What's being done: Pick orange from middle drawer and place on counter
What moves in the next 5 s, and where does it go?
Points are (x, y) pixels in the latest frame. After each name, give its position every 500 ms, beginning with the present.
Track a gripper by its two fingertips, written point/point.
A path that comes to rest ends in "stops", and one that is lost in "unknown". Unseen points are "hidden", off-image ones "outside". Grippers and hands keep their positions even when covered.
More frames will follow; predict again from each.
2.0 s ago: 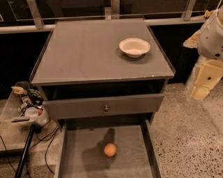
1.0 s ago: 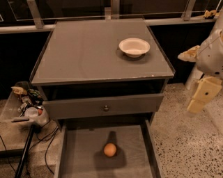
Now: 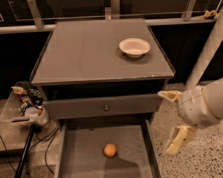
robot gripper: (158, 94)/(168, 154) (150, 100)/(156, 157) (142, 107)/(144, 161) (138, 111)/(138, 162) (134, 119)/(132, 166) (131, 127)/(127, 170) (129, 134)/(123, 173) (128, 133)/(121, 171) (127, 132)/(118, 169) (125, 132)/(116, 169) (123, 132)/(112, 167)

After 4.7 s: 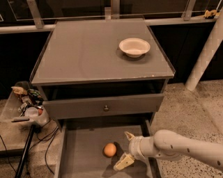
robot gripper: (125, 132)/(115, 169) (122, 132)/(111, 166) (118, 131)/(107, 164) (116, 132)/(104, 163) (115, 134)/(104, 165) (114, 136)/(103, 168) (111, 138)/(101, 166) (107, 143)/(100, 162) (106, 144)/(101, 159) (106, 142)/(101, 157) (107, 141)/(101, 155)

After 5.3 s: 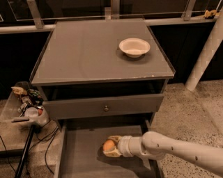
orange: (109, 146) (114, 139) (122, 129) (124, 122) (125, 113) (127, 103) (129, 97) (130, 80) (125, 68) (117, 59) (108, 49)
robot gripper: (108, 138)/(103, 152) (113, 130)/(108, 145) (120, 120)/(115, 135) (122, 112)/(117, 127) (122, 103)/(117, 120) (124, 93)/(119, 110) (126, 86)/(121, 104) (127, 69)/(122, 89) (121, 57)/(117, 78) (113, 47)/(109, 68) (104, 38)/(101, 59)

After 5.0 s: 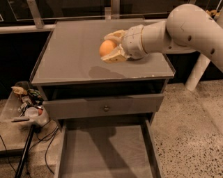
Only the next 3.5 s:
orange: (108, 49) (102, 47) (97, 48) (96, 51) (96, 54) (97, 55) stops
robot gripper: (104, 38)/(101, 59) (98, 36)/(95, 56) (93, 38)/(91, 57) (92, 42)/(90, 60) (92, 45)/(90, 62) (93, 46)/(91, 63) stops

